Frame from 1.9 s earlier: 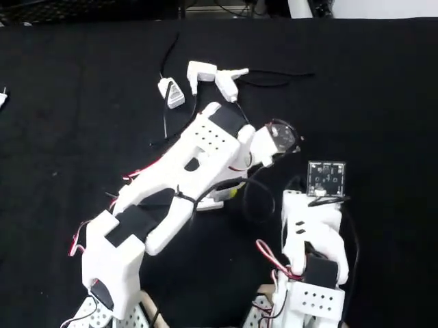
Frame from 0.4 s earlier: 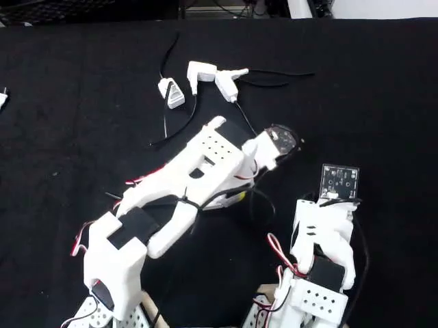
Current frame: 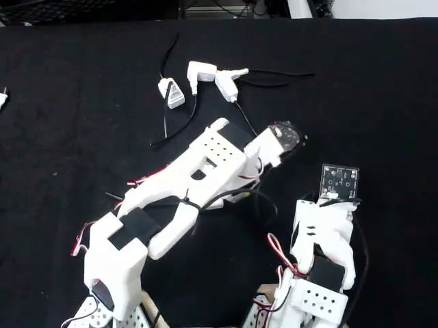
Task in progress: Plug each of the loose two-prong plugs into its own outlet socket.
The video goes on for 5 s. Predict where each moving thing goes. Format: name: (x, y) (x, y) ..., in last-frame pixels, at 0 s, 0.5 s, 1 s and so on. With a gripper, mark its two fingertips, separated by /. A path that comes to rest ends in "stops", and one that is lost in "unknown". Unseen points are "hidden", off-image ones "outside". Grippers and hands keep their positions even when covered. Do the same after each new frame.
white socket adapter with black cords: (211, 197) (211, 197) (211, 197) (211, 197) (210, 197) (209, 197) (208, 197) (206, 196) (200, 195) stops
left gripper: (207, 189)/(216, 202) (206, 189)/(215, 202) (206, 189)/(214, 202) (206, 189)/(214, 202) (206, 189)/(214, 202) (205, 189)/(213, 202) (203, 189)/(211, 202) (200, 189)/(209, 201) (194, 187)/(205, 199) (191, 186)/(205, 196) (188, 184)/(205, 193)

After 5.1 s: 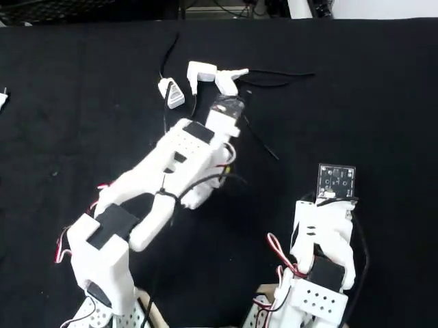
white socket adapter with black cords: (197, 193) (196, 200) (197, 215) (186, 203) (178, 198) (170, 196) (165, 188) (164, 184) (164, 184) (162, 184) (158, 185)
left gripper: (188, 184)/(205, 193) (188, 190)/(205, 199) (188, 204)/(207, 211) (177, 194)/(197, 199) (168, 186)/(191, 191) (163, 184)/(189, 188) (160, 179)/(187, 180) (160, 177)/(186, 177) (159, 179)/(185, 180) (157, 177)/(179, 178) (154, 171)/(169, 172)
right gripper: (313, 193)/(308, 192) (313, 193)/(308, 192) (313, 193)/(308, 192) (313, 193)/(308, 192) (313, 193)/(308, 192) (313, 193)/(308, 192) (313, 193)/(308, 192) (313, 193)/(308, 192) (313, 193)/(308, 192) (309, 195)/(304, 194) (292, 199)/(287, 198)

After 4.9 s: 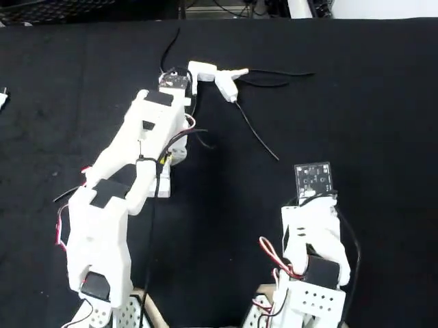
white socket adapter with black cords: (158, 184) (156, 186) (146, 186) (164, 176) (183, 178) (186, 179) hidden hidden hidden (179, 182) (179, 182)
left gripper: (154, 171)/(170, 172) (152, 173)/(166, 174) (143, 173)/(156, 174) (162, 163)/(175, 165) (181, 163)/(195, 167) (185, 166)/(198, 170) (187, 164)/(201, 169) (187, 164)/(203, 170) (180, 168)/(204, 175) (171, 163)/(206, 170) (165, 155)/(202, 149)
right gripper: (300, 198)/(296, 197) (256, 203)/(255, 200) (205, 204)/(207, 201) (179, 215)/(182, 212) (173, 222)/(176, 218) (173, 219)/(176, 215) (176, 202)/(180, 198) (183, 190)/(188, 187) (204, 215)/(211, 210) (222, 231)/(227, 226) (229, 232)/(232, 228)

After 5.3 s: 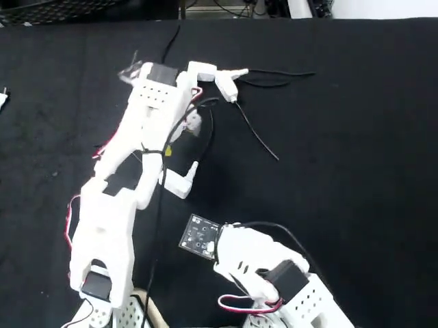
white socket adapter with black cords: (179, 182) (179, 182) (177, 187) (180, 175) (187, 133) (187, 99) (186, 81) (185, 84) stops
white socket adapter with black cords: hidden (171, 84) (171, 84) (171, 84) hidden hidden hidden (147, 59) stops
left gripper: (165, 162)/(194, 136) (157, 183)/(174, 160) (158, 197)/(174, 178) (169, 184)/(180, 166) (178, 143)/(187, 125) (178, 107)/(189, 93) (174, 85)/(188, 72) (148, 87)/(168, 72) (25, 114)/(35, 101) outside outside
right gripper: (229, 232)/(232, 228) (229, 232)/(232, 228) (229, 232)/(232, 228) (229, 232)/(232, 228) (229, 232)/(232, 228) (229, 232)/(232, 228) (229, 232)/(232, 228) (229, 232)/(232, 228) (229, 232)/(232, 228) (226, 229)/(229, 225) (222, 225)/(225, 222)

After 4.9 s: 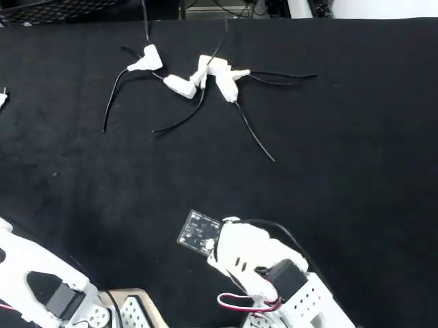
white outlet socket: hidden hidden (0, 142) (43, 111) (127, 87) (185, 95) (202, 107) (210, 115) (217, 124) (212, 123) (195, 114)
left gripper: outside outside (0, 149)/(0, 134) (35, 119)/(46, 102) (119, 93)/(134, 79) (175, 99)/(194, 87) (191, 110)/(211, 99) (199, 116)/(220, 107) (206, 123)/(229, 117) (200, 122)/(224, 116) (183, 115)/(207, 106)
right gripper: (222, 225)/(225, 222) (222, 225)/(225, 222) (222, 224)/(225, 221) (216, 219)/(219, 215) (201, 197)/(206, 193) (193, 172)/(199, 167) (196, 156)/(200, 153) (215, 134)/(220, 132) (234, 124)/(239, 121) (237, 121)/(242, 119) (236, 121)/(241, 118)

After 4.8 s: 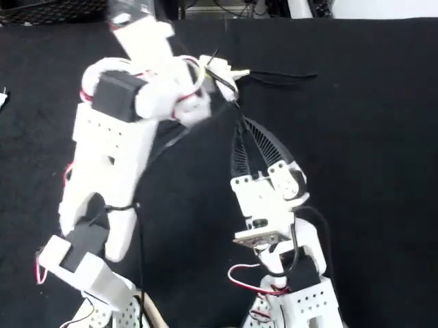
white outlet socket: (193, 111) (198, 117) (201, 119) (206, 119) (214, 121) (209, 119) (212, 122) (217, 128) (215, 129) (214, 127) (215, 121)
left gripper: (181, 113)/(205, 104) (186, 117)/(209, 109) (189, 118)/(213, 112) (194, 118)/(218, 112) (201, 119)/(225, 114) (197, 118)/(221, 112) (200, 122)/(224, 117) (205, 127)/(229, 123) (204, 127)/(228, 124) (203, 125)/(227, 121) (204, 122)/(227, 117)
right gripper: (239, 120)/(244, 118) (233, 122)/(238, 120) (228, 125)/(234, 122) (228, 126)/(233, 123) (229, 126)/(234, 123) (226, 129)/(230, 126) (213, 136)/(217, 132) (210, 138)/(215, 135) (217, 135)/(222, 132) (219, 136)/(223, 133) (216, 141)/(221, 137)

